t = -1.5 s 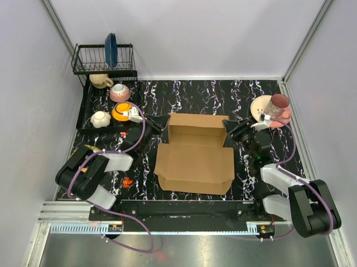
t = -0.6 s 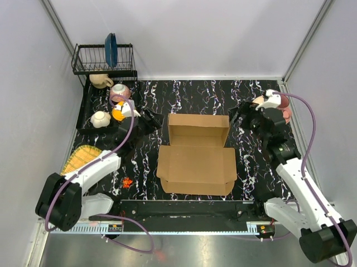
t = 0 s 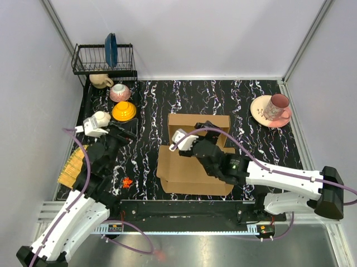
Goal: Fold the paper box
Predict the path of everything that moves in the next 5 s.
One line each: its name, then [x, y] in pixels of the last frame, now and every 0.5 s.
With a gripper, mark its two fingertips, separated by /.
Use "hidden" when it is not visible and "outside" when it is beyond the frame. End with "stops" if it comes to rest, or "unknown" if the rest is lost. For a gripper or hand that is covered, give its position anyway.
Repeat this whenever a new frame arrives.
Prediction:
brown cardboard box: [197, 155] [197, 155] [197, 155] [197, 154] [197, 152] [179, 90] [205, 105] [204, 119] [204, 132] [206, 136] [208, 137]
robot's left gripper: [125, 125]/[136, 118] [125, 133]/[137, 127] [125, 135]/[137, 128] [126, 135]/[138, 129] [124, 135]/[136, 129] [91, 113]/[103, 105] [95, 118]/[106, 110] [114, 127]/[123, 120] [122, 131]/[132, 125] [164, 152]/[167, 156] [190, 179]/[192, 182]
robot's right gripper: [197, 137]/[207, 120] [194, 140]/[200, 124] [193, 129]/[198, 115] [195, 125]/[197, 120] [198, 122]/[198, 122] [231, 75]/[231, 75] [230, 130]/[230, 130] [209, 136]/[209, 136] [211, 148]/[211, 148] [214, 153]/[214, 153] [214, 153]/[214, 153]

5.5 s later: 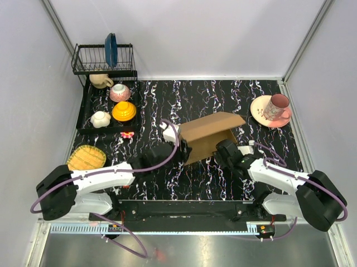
brown cardboard box: [210, 137] [203, 119] [196, 116] [192, 118] stops
pink and yellow flower toy: [127, 135] hidden hidden hidden hidden [127, 135] [127, 135] [127, 135] [127, 135] [140, 130] [161, 126]
robot's left gripper: [181, 144]/[191, 147] [177, 105]/[189, 105] [172, 99]/[186, 99] [152, 98]/[168, 98] [125, 151]/[139, 142] [122, 157]/[126, 146] [125, 149]/[127, 138] [126, 139]/[127, 133] [126, 136]/[126, 136] [121, 133]/[121, 133] [162, 129]/[162, 129]
robot's right gripper: [214, 153]/[214, 153] [213, 153]/[213, 153] [215, 153]/[217, 157] [215, 151]/[221, 158] [214, 141]/[223, 148] [217, 140]/[225, 145] [217, 139]/[226, 144] [218, 139]/[227, 143] [218, 139]/[227, 143] [217, 139]/[226, 142] [222, 131]/[232, 134]

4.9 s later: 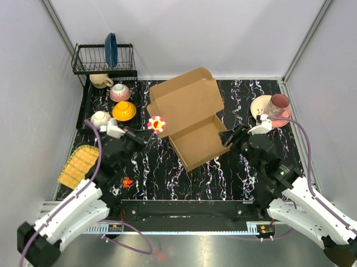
pink and yellow flower toy: [157, 124] [196, 139] [199, 139] [198, 138] [198, 138] [198, 138] [197, 137] [195, 137] stops
robot's left gripper: [154, 130]/[154, 130] [201, 143]/[201, 143] [197, 134]/[205, 132] [186, 135]/[196, 134] [152, 165]/[161, 161] [151, 163]/[159, 157] [164, 154]/[171, 148] [149, 147]/[156, 140] [131, 121]/[141, 113] [132, 99]/[141, 91] [135, 98]/[143, 91]
robot's right gripper: [220, 132]/[230, 136] [236, 125]/[247, 128] [236, 127]/[248, 130] [230, 127]/[245, 130] [222, 126]/[238, 126] [219, 129]/[234, 129] [218, 140]/[232, 142] [210, 150]/[223, 153] [226, 117]/[242, 122] [233, 96]/[244, 99] [228, 86]/[237, 87]

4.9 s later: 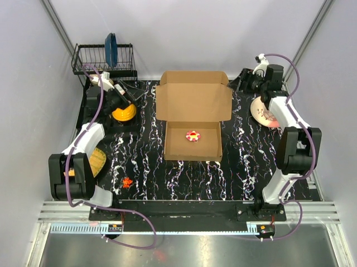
brown cardboard box: [194, 116] [194, 116] [194, 116] [194, 116] [194, 116] [194, 116] [194, 116] [194, 116] [193, 118] [192, 121] [189, 125]
robot's left gripper: [135, 97]/[143, 91] [136, 98]/[144, 91] [136, 99]/[144, 92] [140, 99]/[150, 94] [148, 99]/[158, 96] [157, 93]/[163, 92] [162, 96]/[164, 96] [161, 94]/[164, 94] [162, 93]/[162, 93] [163, 98]/[163, 98] [161, 103]/[161, 103]
robot's right gripper: [228, 85]/[238, 86] [225, 96]/[234, 97] [222, 95]/[225, 95] [222, 97]/[225, 98] [221, 97]/[223, 97] [221, 96]/[224, 95] [221, 95]/[225, 95] [223, 92]/[226, 92] [224, 93]/[225, 93] [224, 99]/[224, 99] [221, 104]/[221, 104]

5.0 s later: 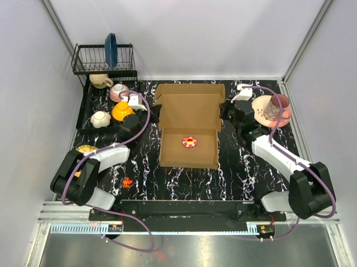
brown cardboard box: [189, 126] [189, 132] [189, 138] [191, 144] [195, 143] [195, 143] [196, 145] [198, 147] [200, 147] [202, 153] [203, 152]
pink and yellow flower toy: [190, 142] [189, 146] [189, 148] [190, 149] [193, 148] [194, 148] [195, 149] [196, 151] [200, 150] stops
robot's left gripper: [160, 104]/[160, 104] [159, 112]/[159, 112] [157, 118]/[157, 118] [159, 123]/[159, 123] [164, 122]/[164, 122] [164, 122]/[164, 122] [165, 125]/[165, 125] [169, 123]/[169, 123] [174, 125]/[174, 125] [172, 139]/[172, 139] [173, 145]/[174, 145]
robot's right gripper: [221, 105]/[221, 105] [219, 111]/[219, 111] [218, 118]/[218, 118] [220, 128]/[220, 128] [220, 131]/[220, 131] [217, 136]/[217, 136] [222, 142]/[222, 142] [223, 143]/[223, 143] [225, 145]/[225, 145] [222, 149]/[227, 150] [224, 147]/[236, 148]

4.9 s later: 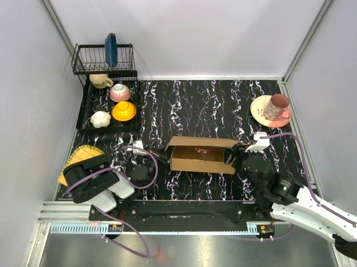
brown cardboard box: [202, 155] [204, 136] [204, 136] [201, 133] [201, 132] stops
robot's left gripper: [173, 145]/[173, 145] [169, 159]/[171, 158] [170, 149]/[173, 149] [163, 149]/[168, 150] [166, 129]/[174, 128] [185, 127]/[194, 127] [187, 130]/[195, 130] [164, 128]/[173, 126] [165, 140]/[169, 139] [168, 138]/[172, 137] [166, 133]/[171, 130]
robot's right gripper: [224, 148]/[236, 148] [237, 141]/[249, 139] [216, 137]/[228, 135] [214, 145]/[221, 145] [213, 147]/[219, 147] [210, 120]/[220, 119] [212, 127]/[222, 127] [230, 116]/[242, 120] [221, 122]/[231, 125] [218, 128]/[227, 132] [218, 129]/[228, 133]

